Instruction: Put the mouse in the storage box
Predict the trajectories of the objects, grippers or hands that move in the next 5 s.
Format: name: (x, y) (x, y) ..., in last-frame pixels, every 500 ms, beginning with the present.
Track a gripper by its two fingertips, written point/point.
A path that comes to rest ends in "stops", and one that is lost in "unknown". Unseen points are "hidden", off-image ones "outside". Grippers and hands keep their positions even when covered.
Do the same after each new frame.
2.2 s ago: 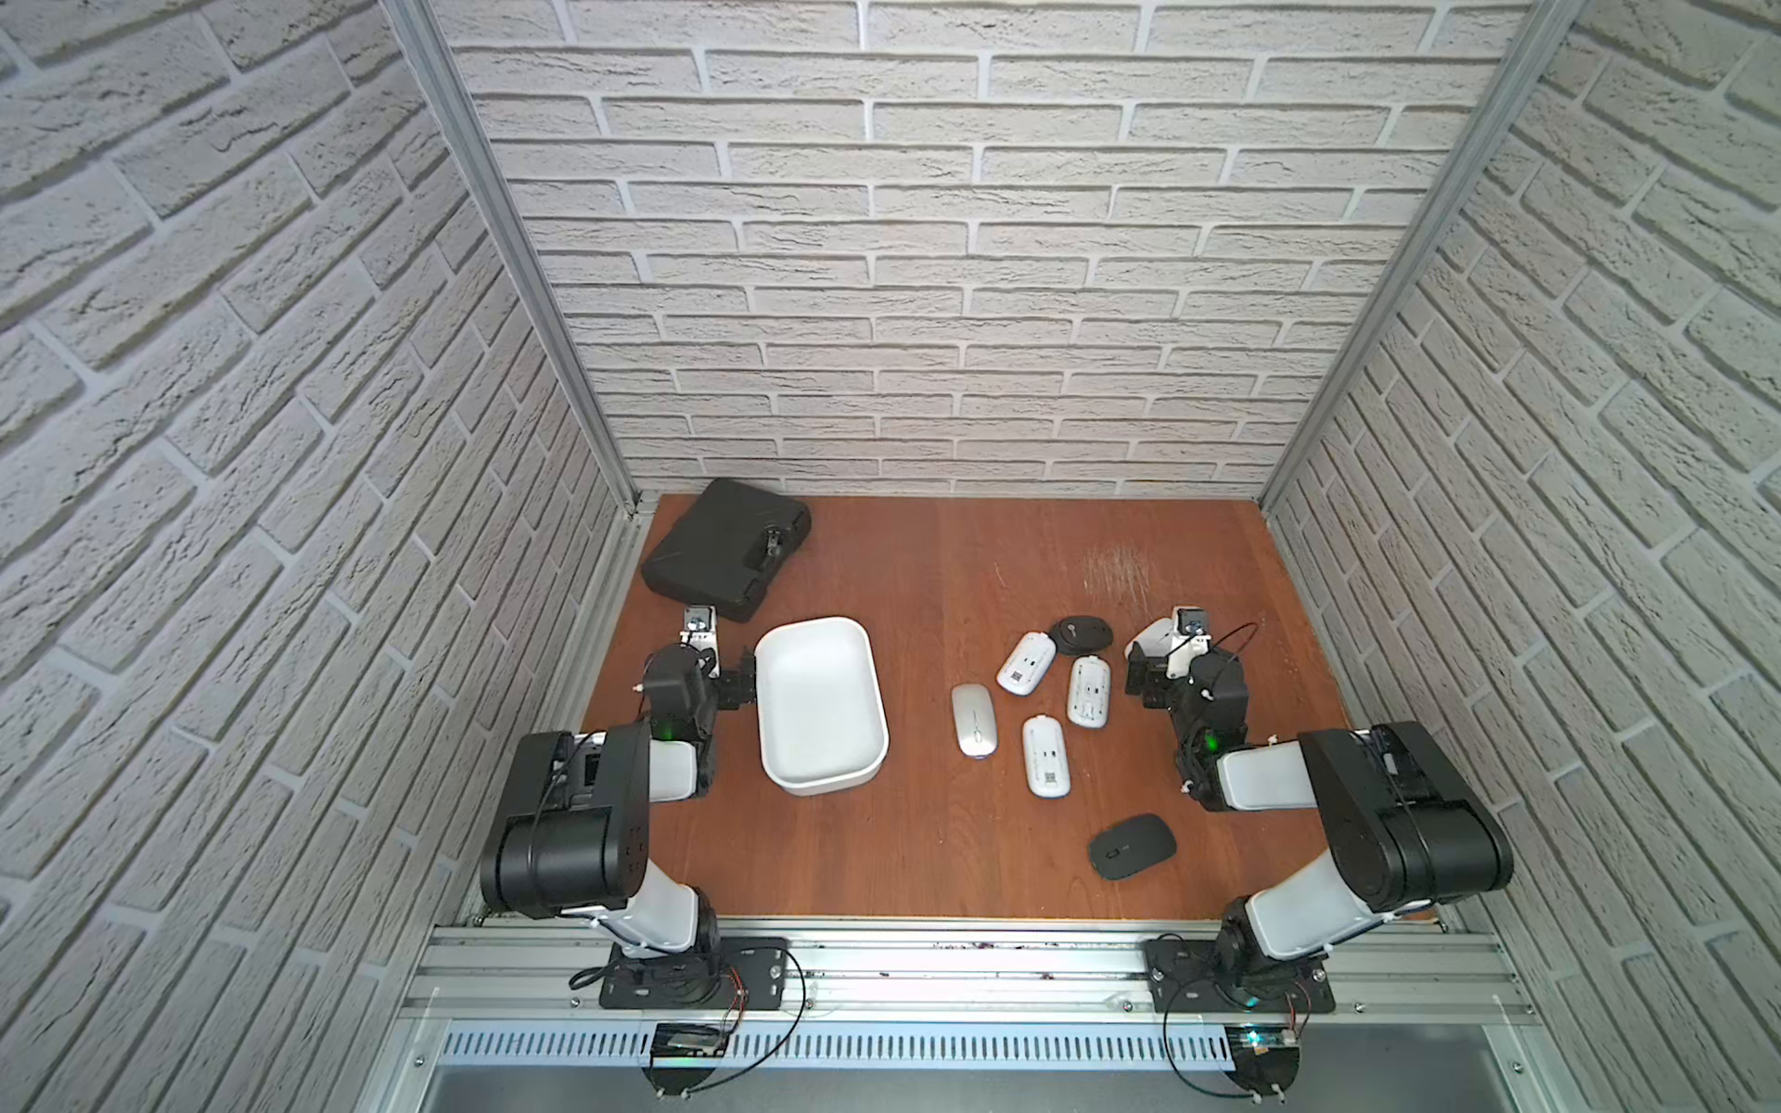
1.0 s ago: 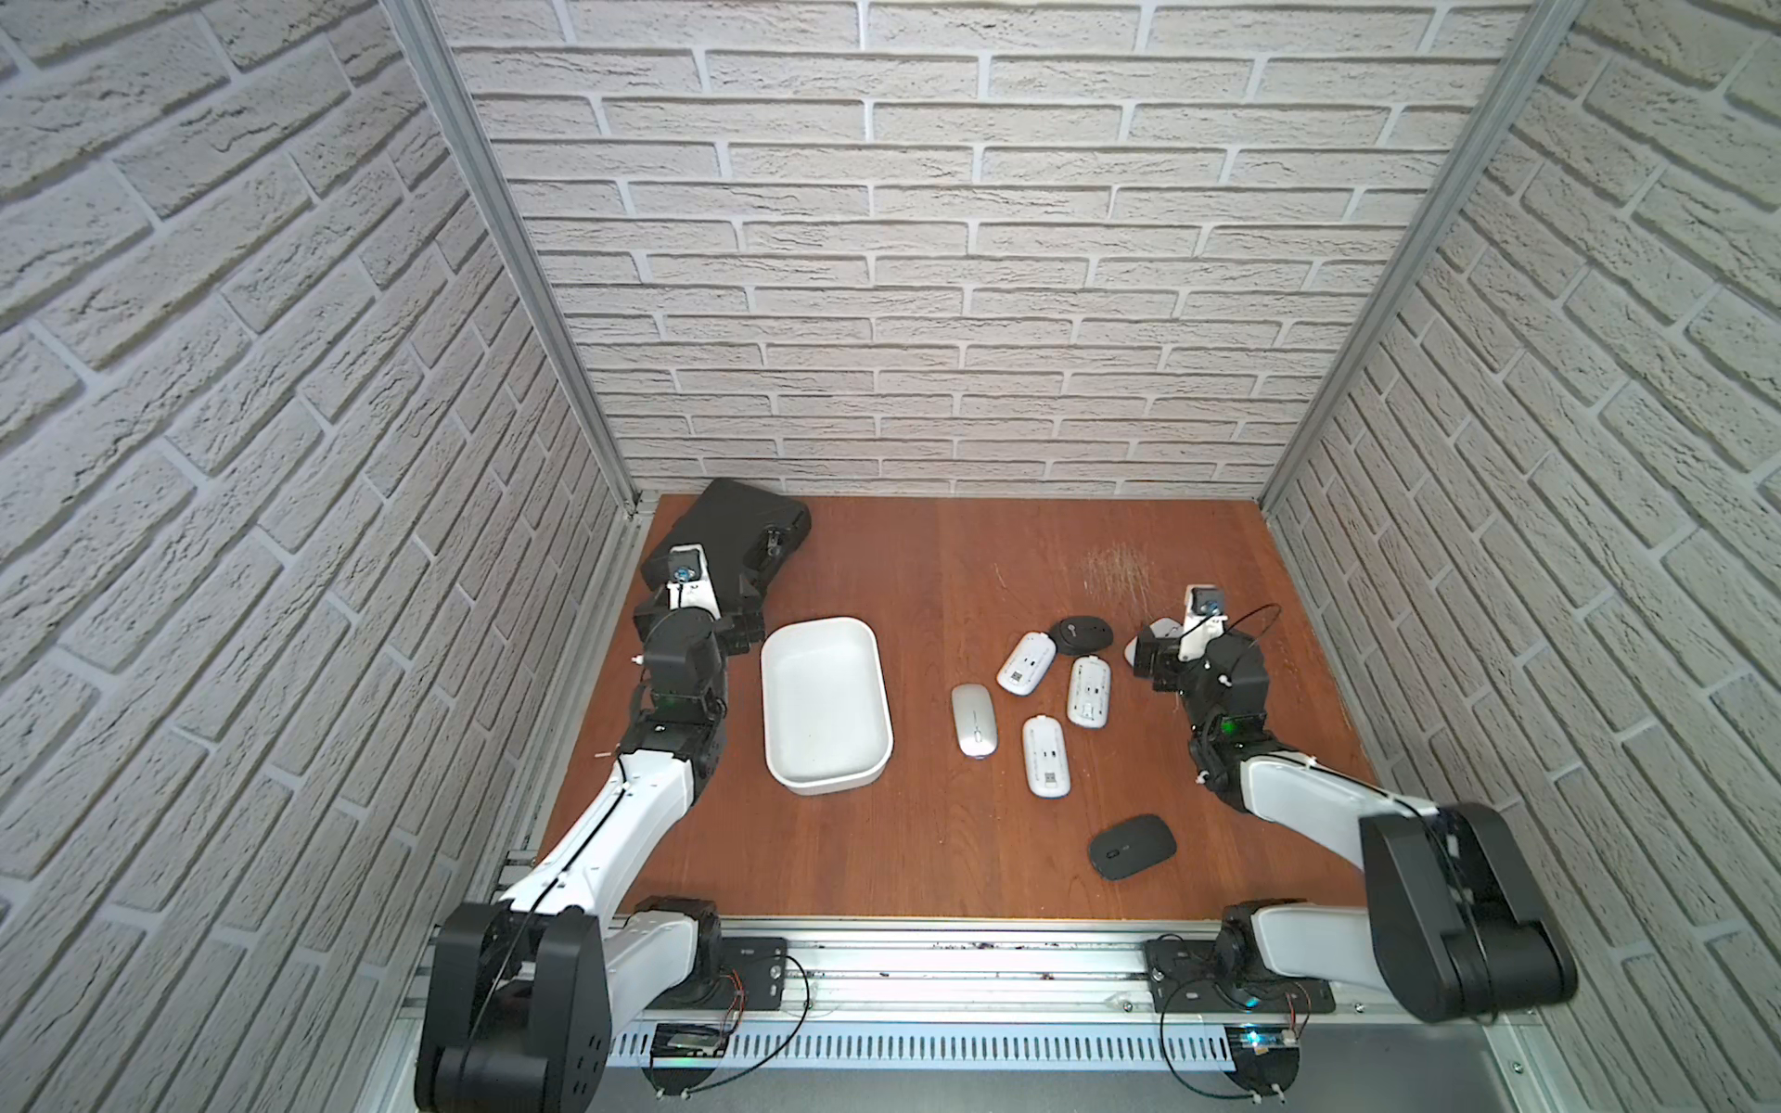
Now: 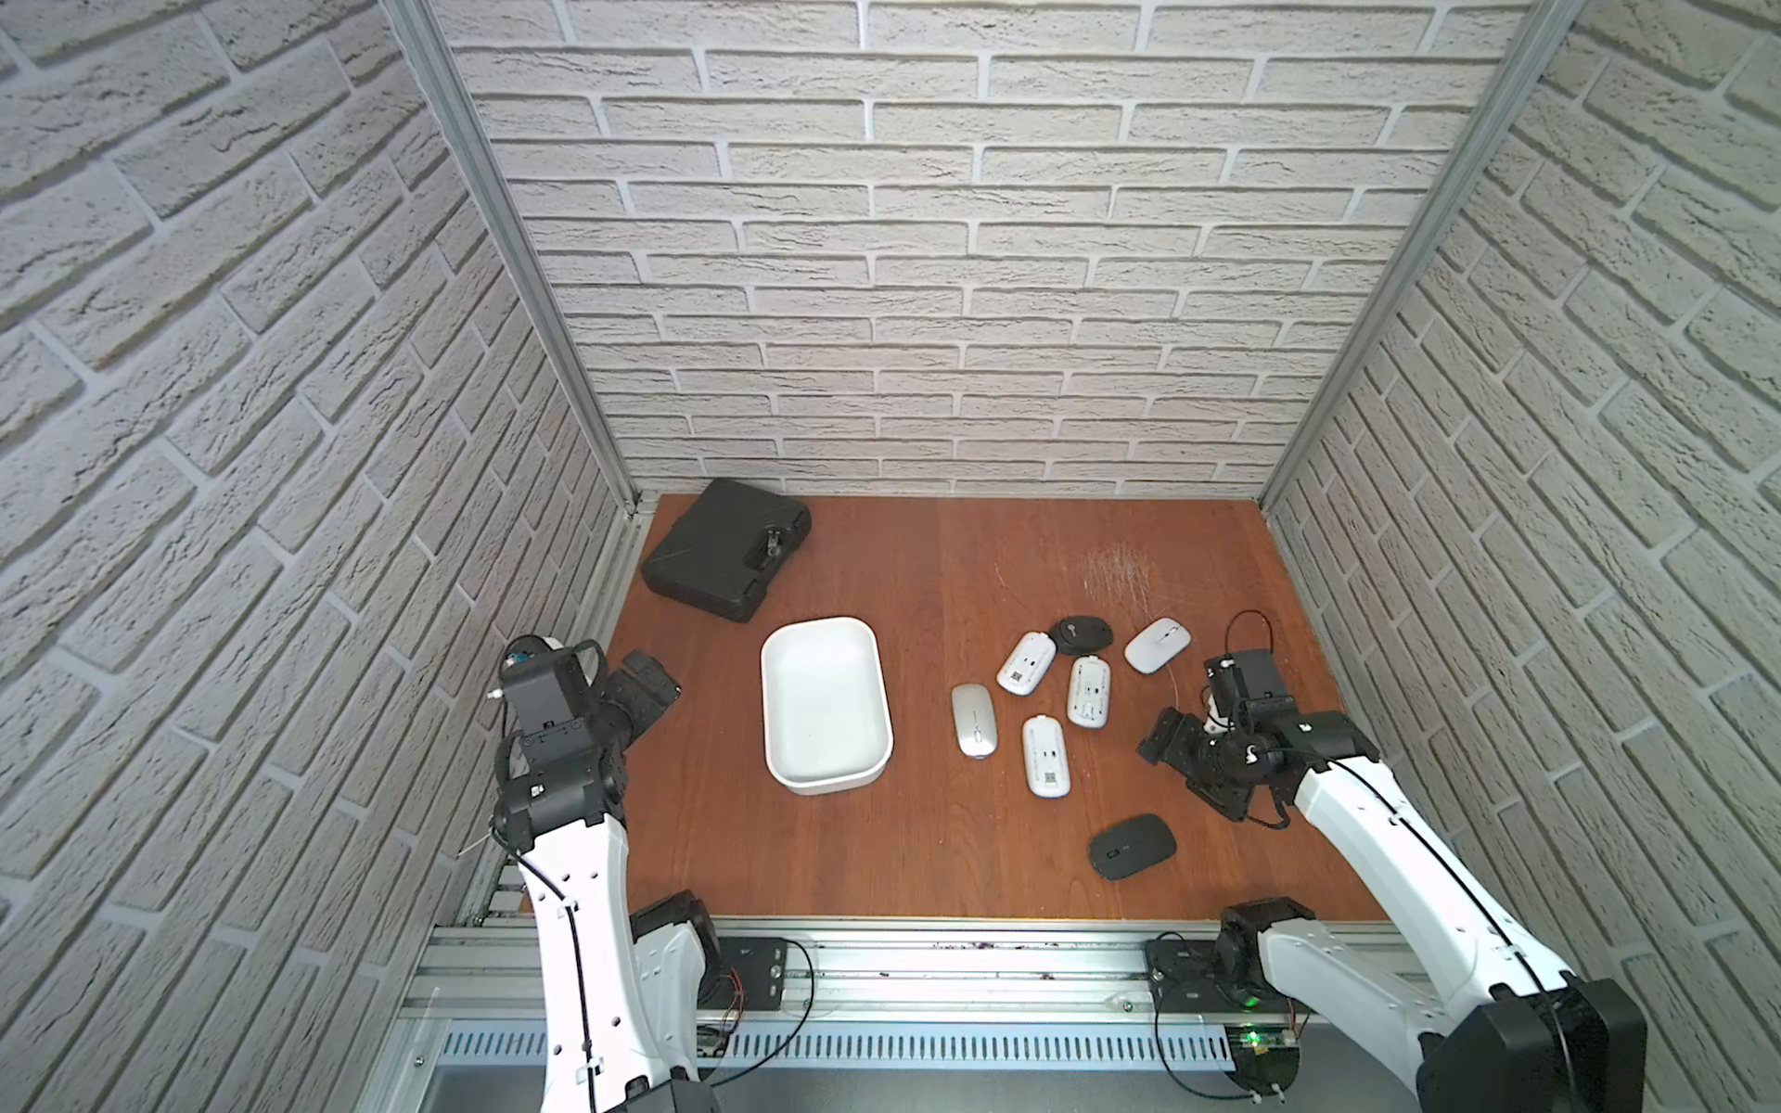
flat black mouse: (1130, 846) (1130, 846) (1124, 851) (1129, 851) (1095, 746) (1043, 701) (1014, 715) (1013, 715) (1011, 715) (929, 675) (841, 651)
robot's left gripper: (602, 720)/(658, 664) (619, 716)/(671, 663) (622, 711)/(675, 660) (641, 707)/(691, 661) (741, 670)/(798, 650) (879, 637)/(932, 642) (962, 663)/(1007, 675) (997, 691)/(1027, 703) (1004, 698)/(1019, 703) (939, 667)/(953, 668) (808, 644)/(820, 637)
robot's right gripper: (1141, 749)/(1196, 789) (1107, 815)/(1168, 858) (1100, 830)/(1161, 872) (1114, 843)/(1157, 869) (1077, 732)/(1117, 742) (1015, 721)/(1044, 701) (985, 730)/(1007, 696) (986, 734)/(1008, 699) (987, 734)/(1009, 700) (987, 729)/(1021, 684) (988, 726)/(1023, 683)

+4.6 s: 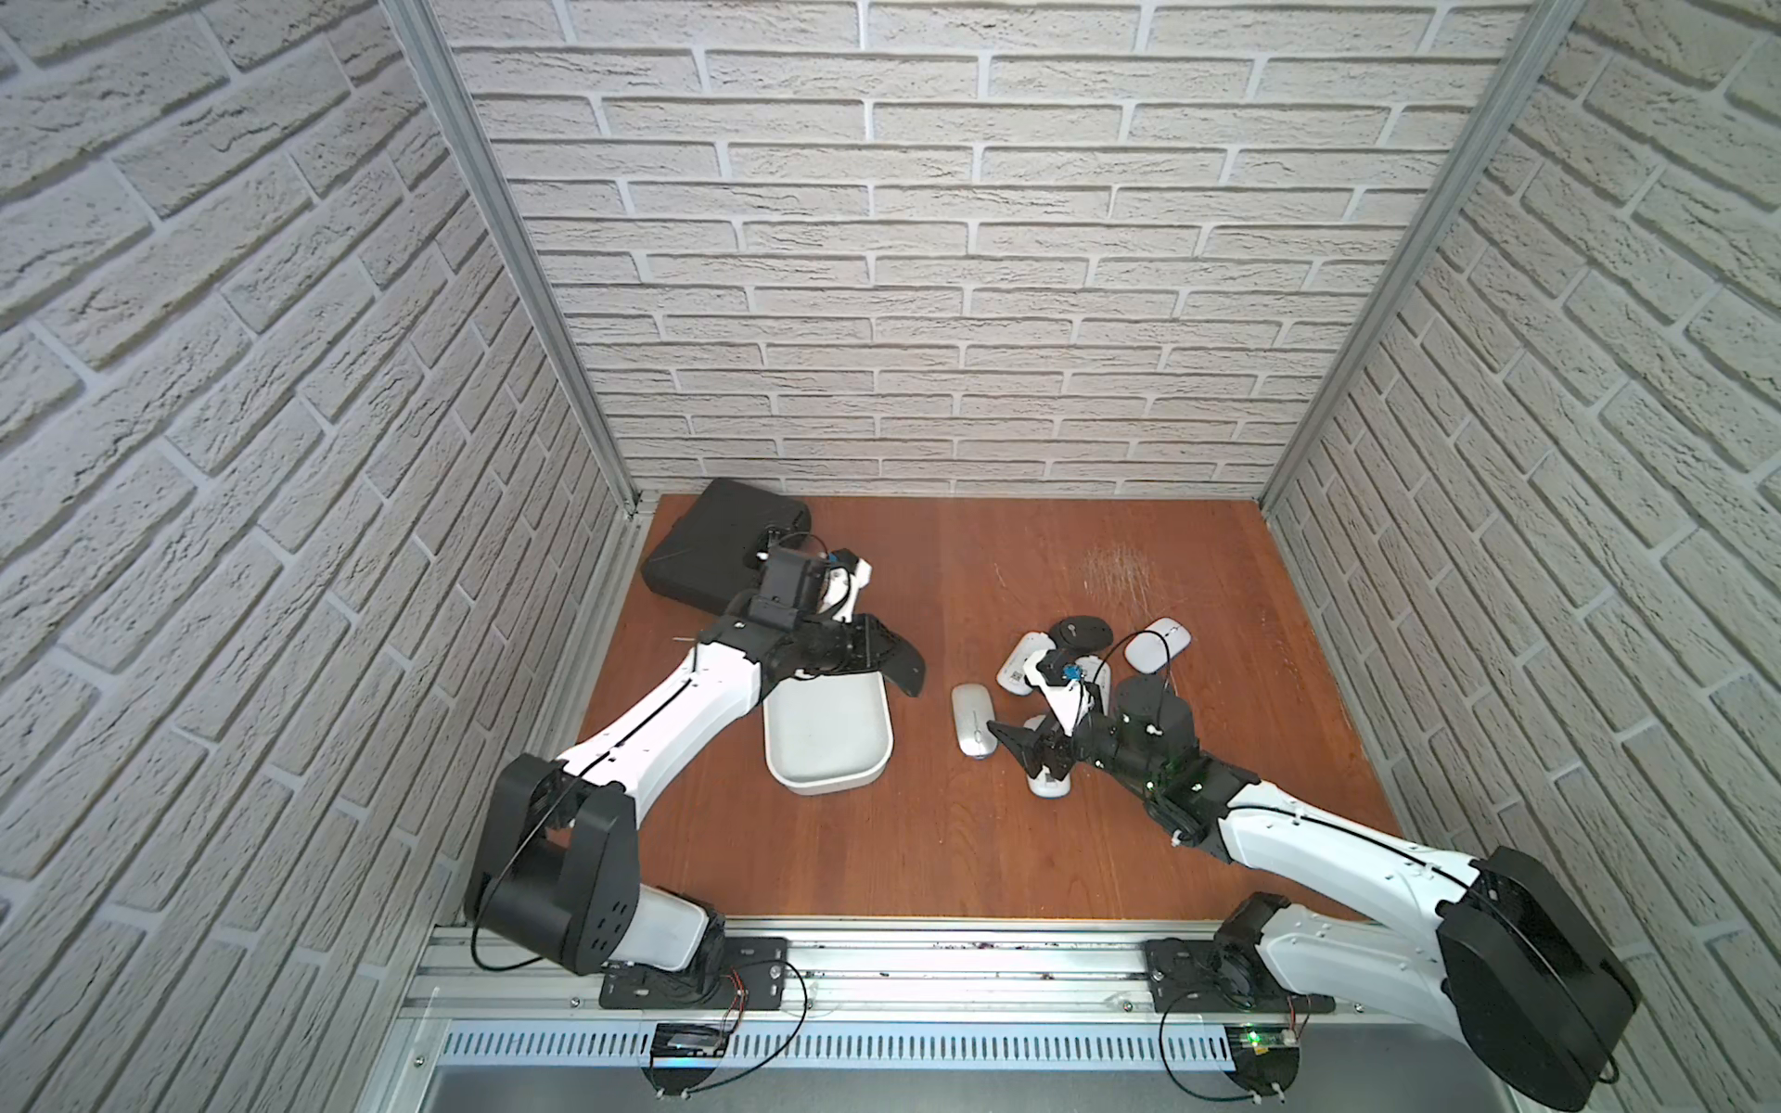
flat black mouse: (893, 657) (822, 649) (822, 622) (819, 625) (810, 638) stops
robot's left gripper: (890, 650)/(904, 648) (805, 641)/(817, 634) (813, 615)/(824, 608) (799, 627)/(826, 611) (782, 640)/(819, 619) (770, 637)/(813, 618) (762, 607)/(810, 592) (747, 649)/(800, 638) (747, 679)/(800, 668) (747, 684)/(800, 673) (771, 680)/(820, 670)
robot's right gripper: (988, 726)/(1024, 683) (988, 727)/(1022, 685) (986, 729)/(1019, 688) (984, 734)/(1015, 693) (983, 735)/(1014, 694) (982, 732)/(1013, 692) (984, 711)/(1020, 678) (1016, 713)/(1063, 696) (1022, 761)/(1072, 750) stops

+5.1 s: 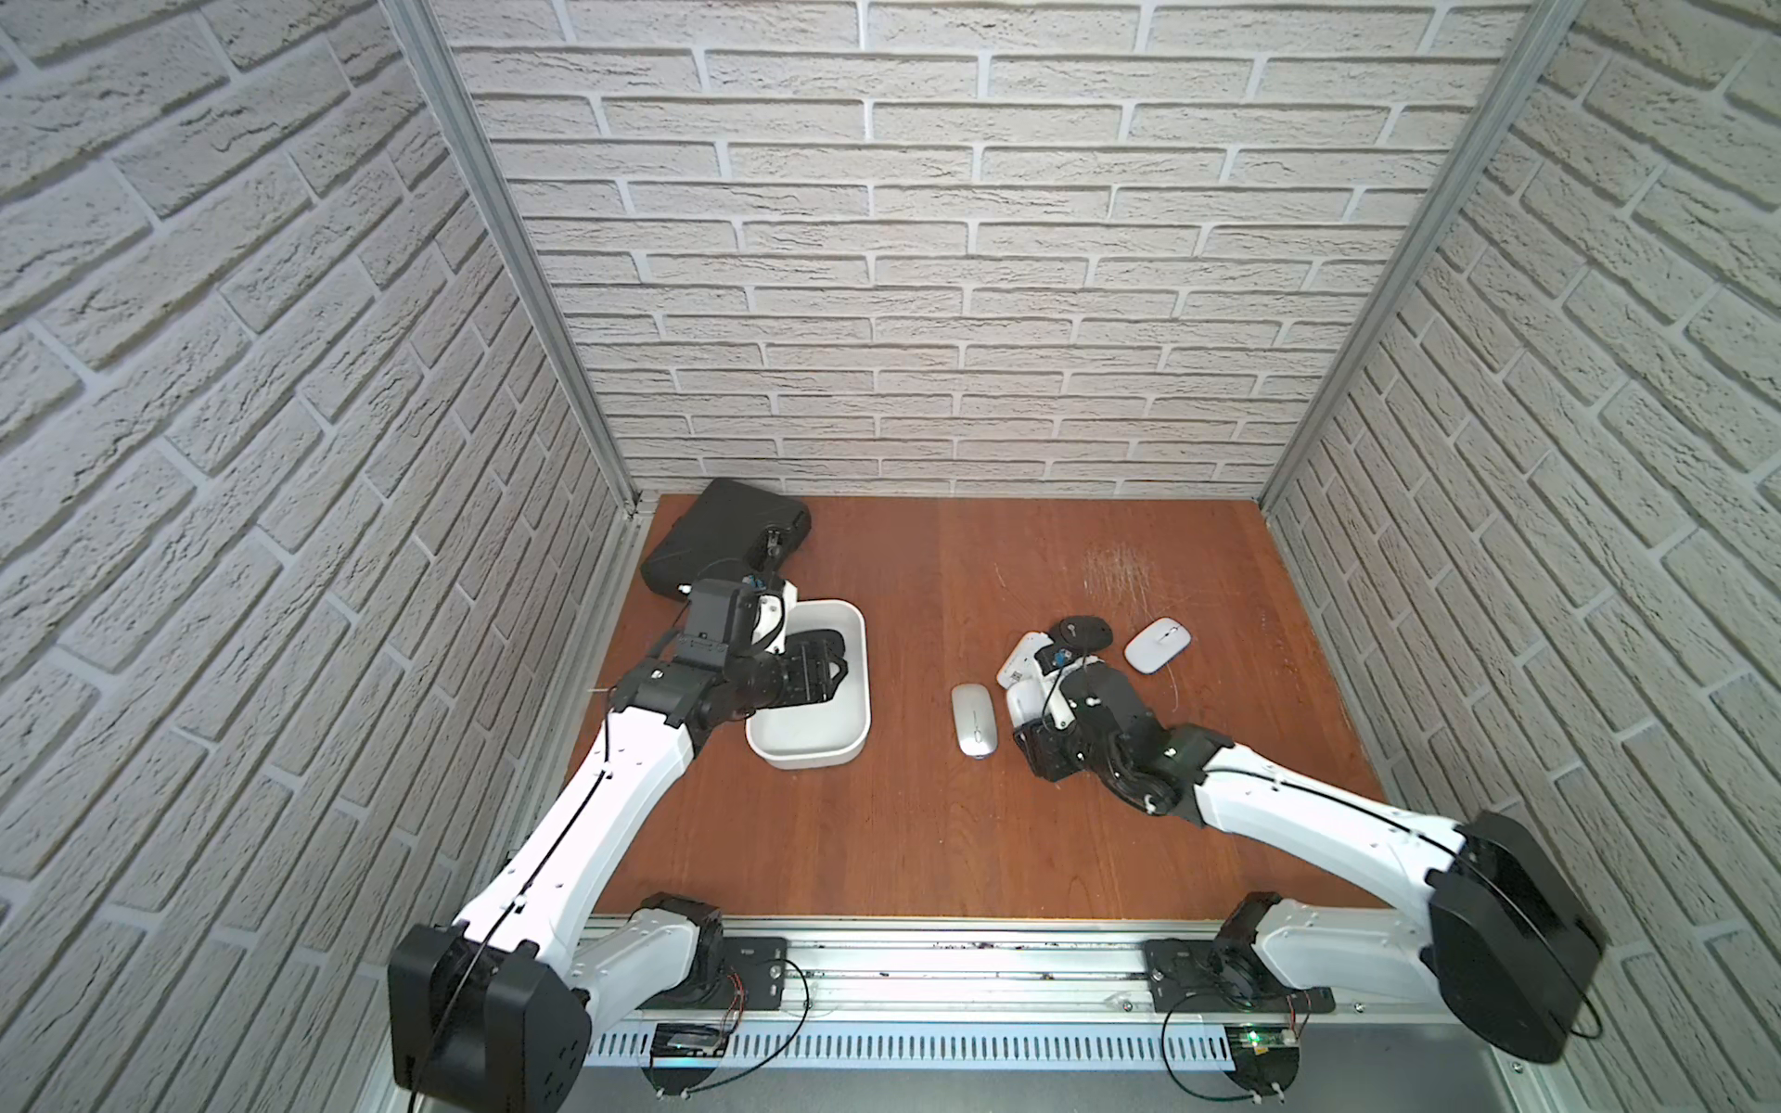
white mouse: (1032, 718) (1019, 718) (1016, 718) (1016, 718) (910, 659) (799, 679) stops
robot's left gripper: (801, 676)/(848, 669) (962, 667)/(1001, 681) (1004, 698)/(1031, 709) (1016, 705)/(1029, 710) (910, 644)/(925, 644) (790, 657)/(807, 660) (781, 649)/(796, 654) (782, 650)/(817, 661) (796, 651)/(845, 666) (802, 639)/(855, 653) (790, 663)/(848, 667)
robot's right gripper: (1015, 735)/(1051, 721) (996, 738)/(1022, 706) (995, 743)/(1019, 710) (995, 743)/(1020, 709) (997, 737)/(1037, 698) (997, 737)/(1040, 701) (992, 736)/(1035, 700) (992, 737)/(1034, 701) (991, 739)/(1032, 703) (989, 732)/(1033, 701) (954, 738)/(1004, 712)

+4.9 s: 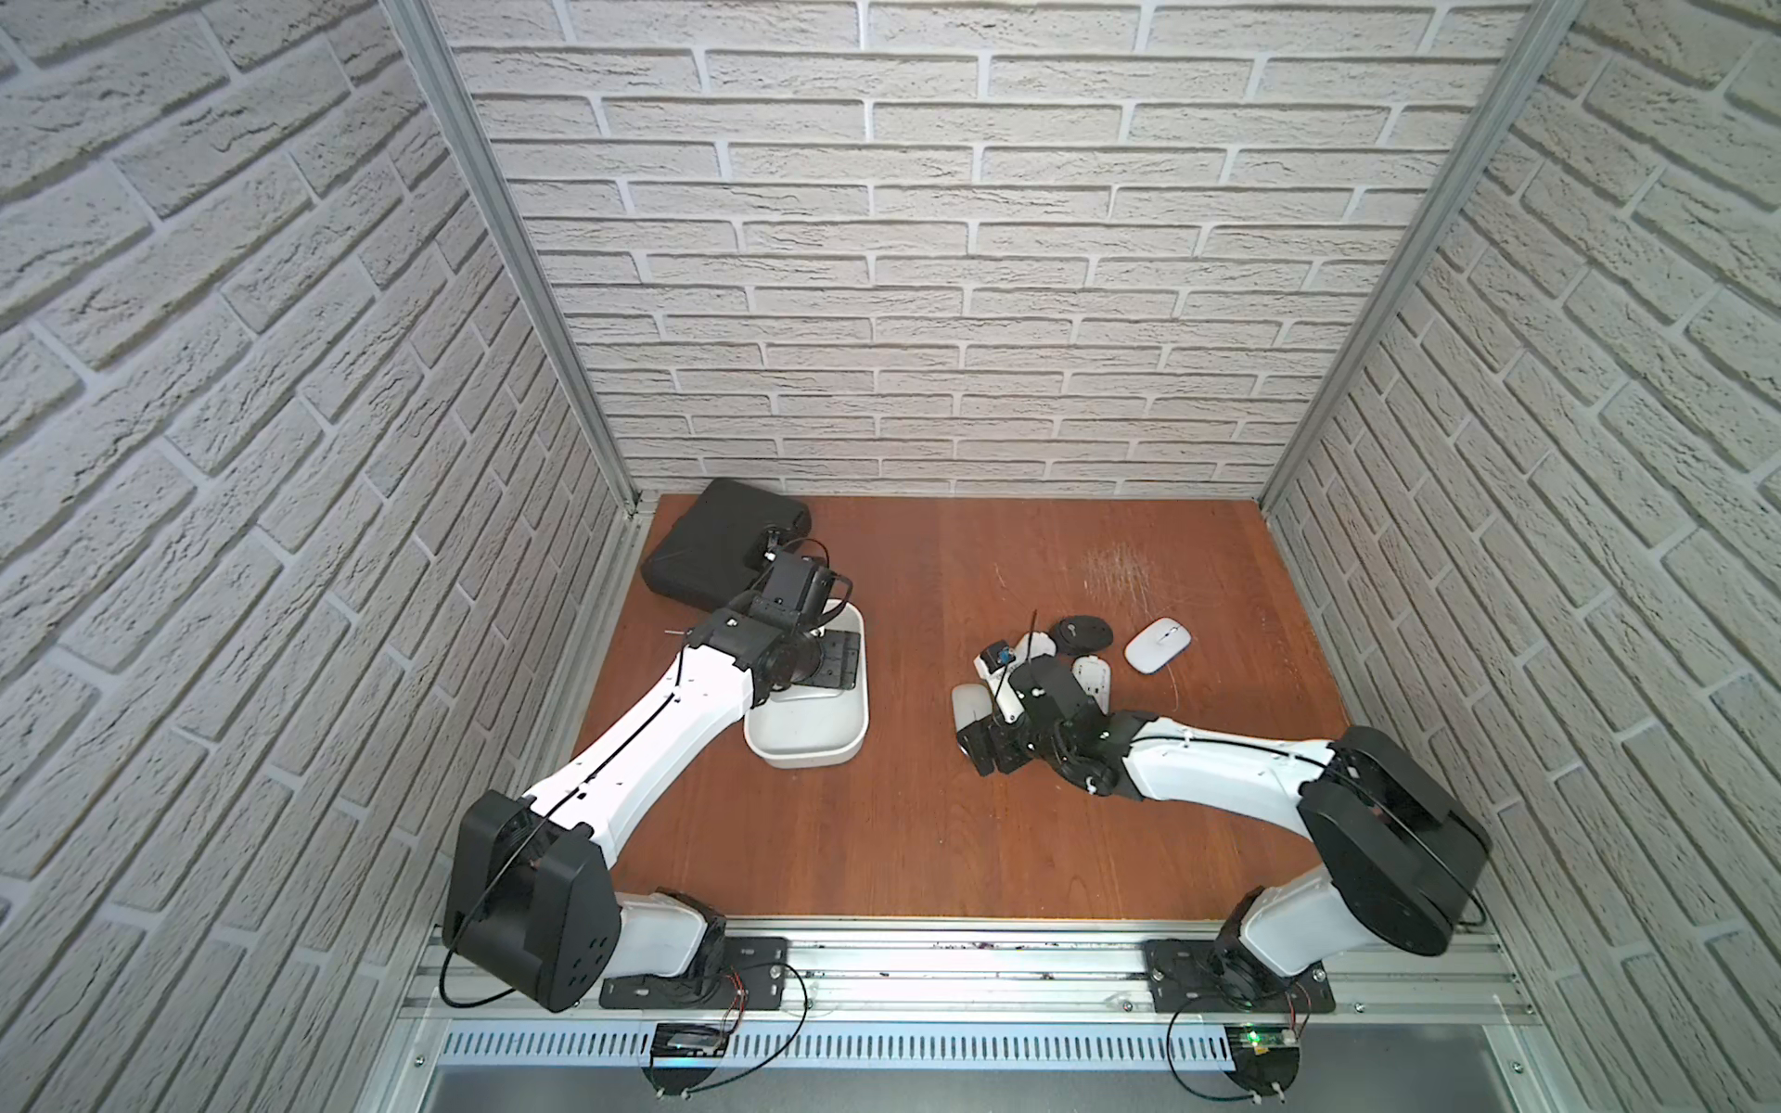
silver mouse: (974, 718) (972, 718) (971, 718) (963, 720) (957, 721) (957, 721) (959, 721) (927, 687) (836, 697) (818, 706) (816, 715)
robot's left gripper: (792, 654)/(850, 659) (786, 673)/(843, 673) (793, 673)/(850, 672) (884, 679)/(926, 676) (946, 700)/(975, 700) (948, 705)/(972, 705) (954, 710)/(964, 710) (912, 677)/(923, 674) (805, 686)/(817, 678) (804, 704)/(817, 697) (790, 713)/(822, 695)
robot's right gripper: (958, 737)/(1008, 711) (948, 738)/(997, 718) (957, 734)/(993, 718) (958, 749)/(983, 717) (951, 754)/(971, 715) (953, 754)/(973, 715) (954, 754)/(974, 714) stops

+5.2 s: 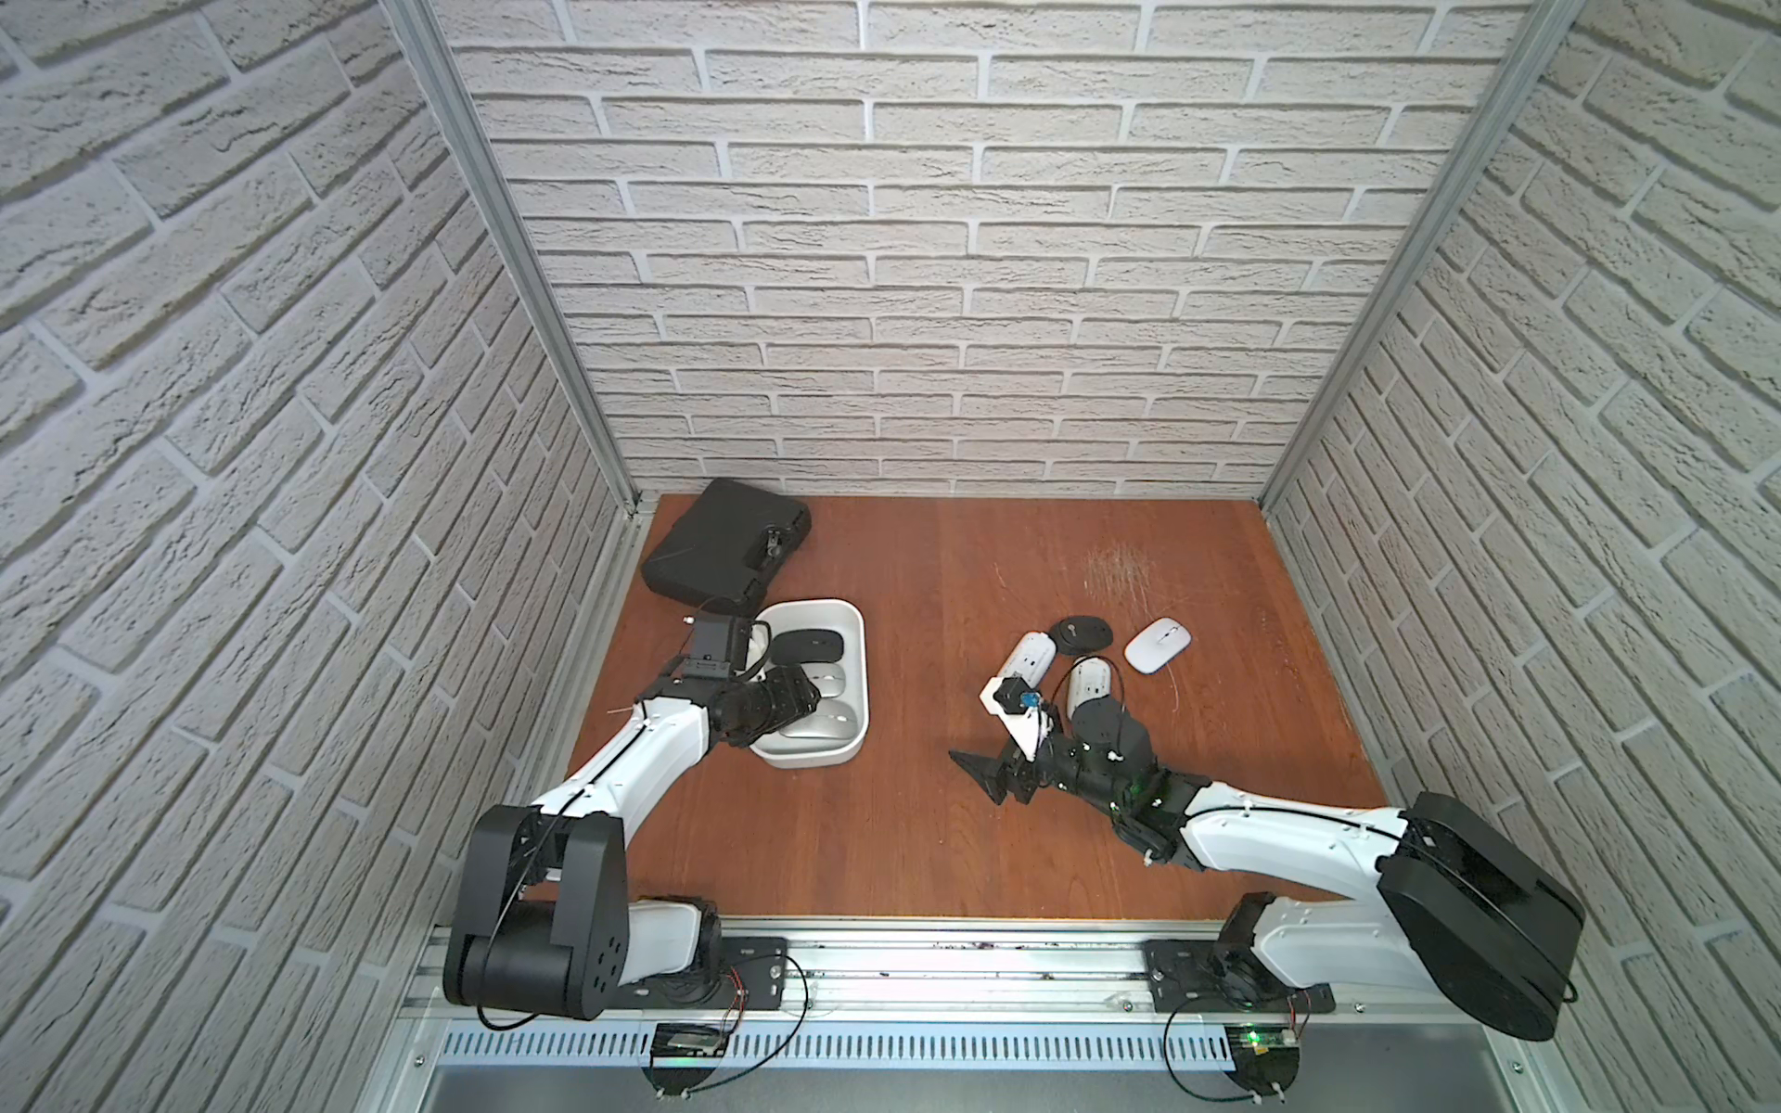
white mouse: (1088, 690) (1088, 690) (1088, 690) (1088, 690) (1088, 693) (1088, 698) (1088, 659) (1039, 674) (1015, 681) stops
robot's left gripper: (777, 718)/(819, 696) (759, 699)/(808, 677) (747, 686)/(800, 667) (747, 687)/(800, 668) (748, 688)/(801, 669) (748, 689)/(801, 671) (767, 681)/(815, 665) (808, 664)/(847, 651) (910, 662)/(953, 663) (989, 660)/(1026, 671) (1004, 686)/(1023, 693)
robot's right gripper: (950, 755)/(983, 705) (957, 738)/(996, 695) (1046, 658)/(1107, 656) (1059, 687)/(1121, 688) (1059, 692)/(1111, 696) (1064, 696)/(1104, 700) (1068, 667)/(1108, 667) (1010, 695)/(1039, 670) (991, 704)/(1015, 672) stops

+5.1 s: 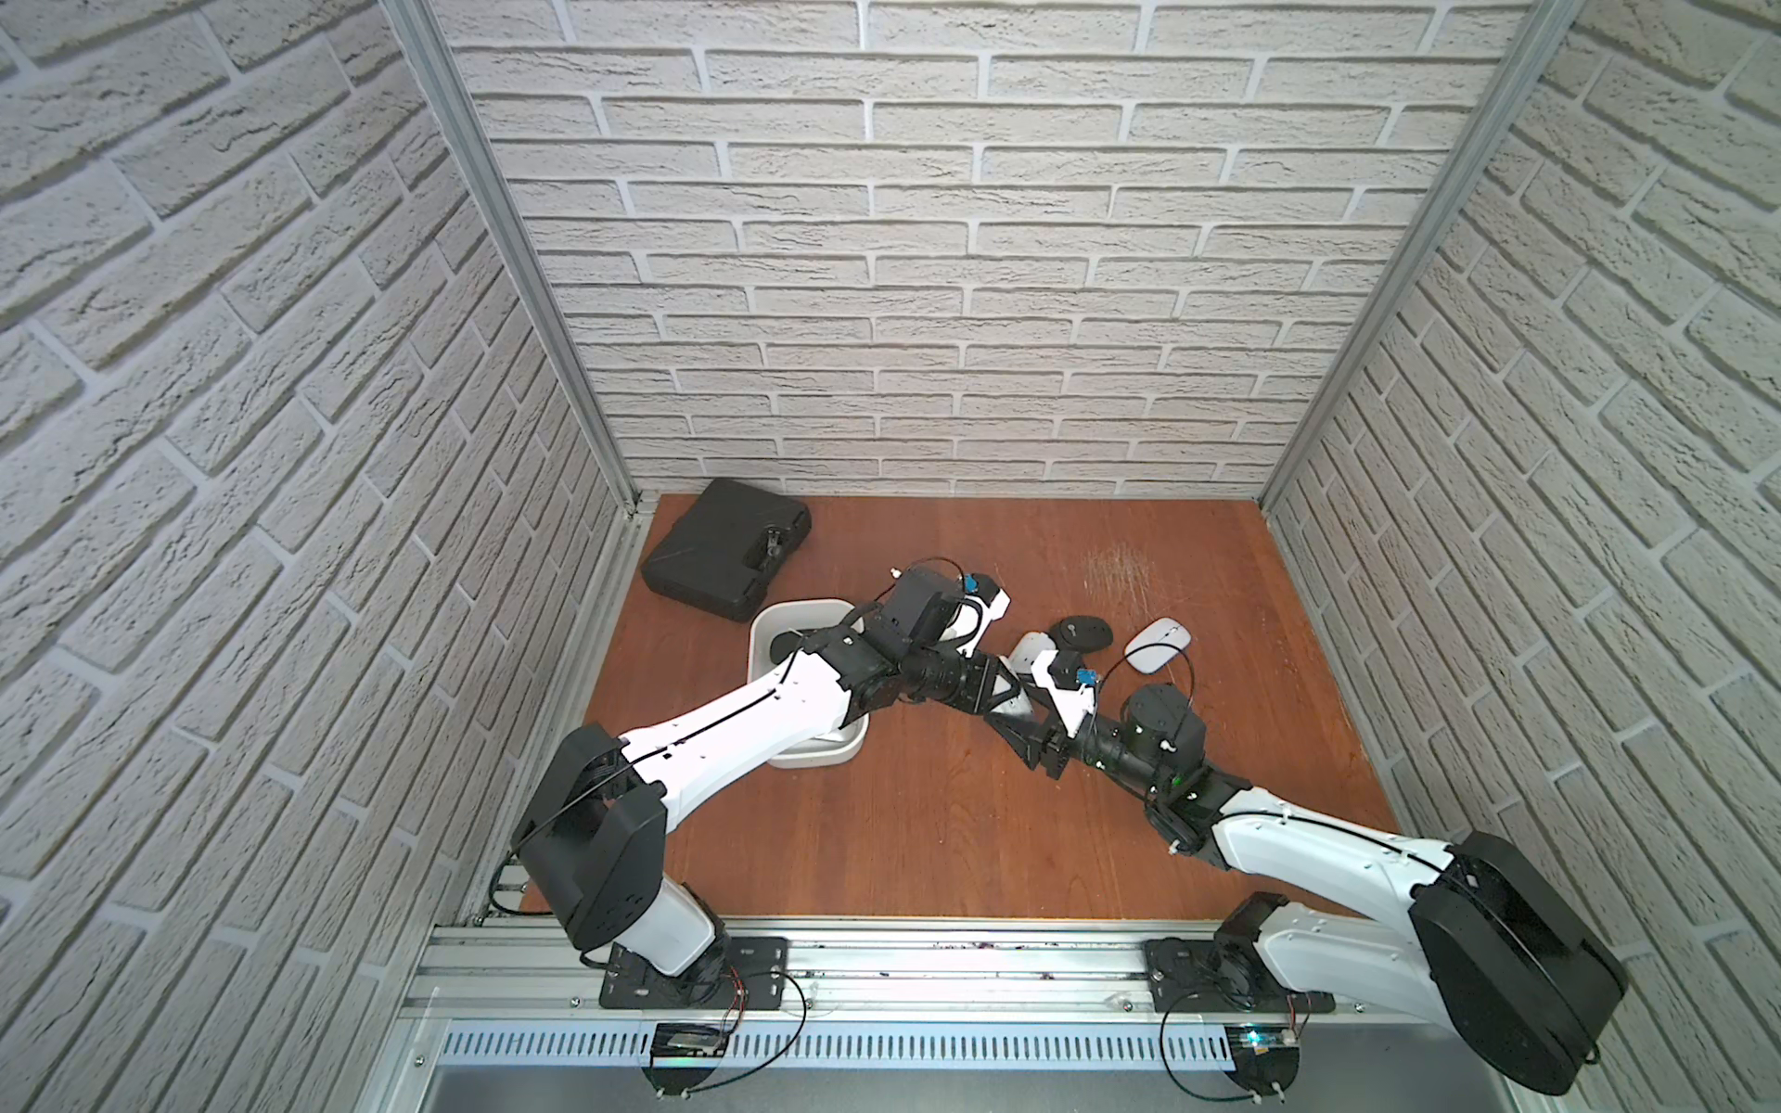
white mouse: (1010, 693) (907, 662) (803, 631) stops
robot's left gripper: (1005, 686)/(1020, 692) (976, 669)/(992, 673) (810, 630)/(829, 631) (777, 620)/(794, 625) (781, 611)/(797, 618) (782, 606)/(823, 626) (799, 597)/(847, 620) (793, 569)/(853, 584) (782, 658)/(846, 664) (781, 673)/(843, 678) (780, 674)/(842, 679)
robot's right gripper: (984, 716)/(1007, 682) (983, 718)/(1014, 677) (983, 715)/(1016, 677) (982, 716)/(1015, 679) (981, 715)/(1014, 677) (980, 716)/(1012, 679) (980, 716)/(1012, 679) (996, 668)/(1041, 647) (1086, 632)/(1139, 651) (1124, 644)/(1175, 671) (1133, 632)/(1182, 657)

